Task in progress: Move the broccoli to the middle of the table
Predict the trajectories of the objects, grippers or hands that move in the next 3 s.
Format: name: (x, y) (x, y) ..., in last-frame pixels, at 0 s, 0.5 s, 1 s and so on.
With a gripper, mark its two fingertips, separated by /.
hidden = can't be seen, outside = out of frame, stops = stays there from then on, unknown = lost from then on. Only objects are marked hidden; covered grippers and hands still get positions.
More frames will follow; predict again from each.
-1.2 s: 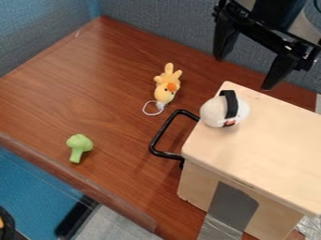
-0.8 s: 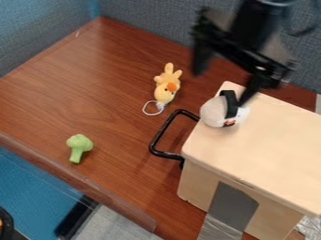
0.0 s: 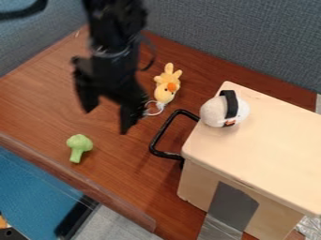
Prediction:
green toy broccoli: (79, 147) (75, 148) (76, 154) (77, 155) (87, 142) (104, 111) (104, 92)
black robot gripper: (88, 112)/(123, 133) (73, 137)/(104, 155) (65, 148)/(96, 166) (62, 152)/(88, 166) (67, 140)/(84, 149) (78, 110)/(87, 116) (87, 89)/(92, 91)

